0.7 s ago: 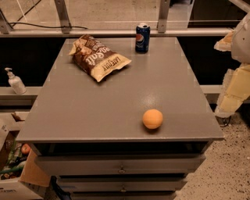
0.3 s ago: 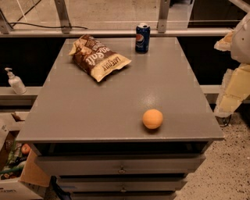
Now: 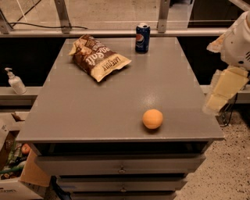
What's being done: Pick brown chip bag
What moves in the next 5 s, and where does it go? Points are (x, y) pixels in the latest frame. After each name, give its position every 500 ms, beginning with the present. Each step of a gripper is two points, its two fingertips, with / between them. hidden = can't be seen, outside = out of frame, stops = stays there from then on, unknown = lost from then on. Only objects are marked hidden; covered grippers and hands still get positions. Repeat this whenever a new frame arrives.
brown chip bag: (98, 58) (98, 58) (98, 58) (98, 58) (98, 58) (98, 58) (98, 58) (98, 58) (96, 57) (94, 55) (95, 51)
robot gripper: (209, 111)/(208, 48) (183, 104)/(191, 50) (163, 97)/(174, 51) (145, 91)/(157, 51) (128, 87)/(141, 49) (126, 86)/(139, 49) (115, 84)/(130, 49) (105, 82)/(121, 48) (100, 79)/(115, 49) (98, 74)/(110, 51) (99, 67)/(106, 53)

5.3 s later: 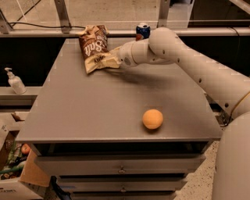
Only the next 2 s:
brown chip bag: (96, 49) (96, 48) (89, 45) (83, 42) (80, 43)
robot gripper: (100, 62)/(104, 55) (100, 58)/(103, 51) (98, 53)/(101, 46) (96, 50)/(99, 42) (96, 51)/(98, 43)

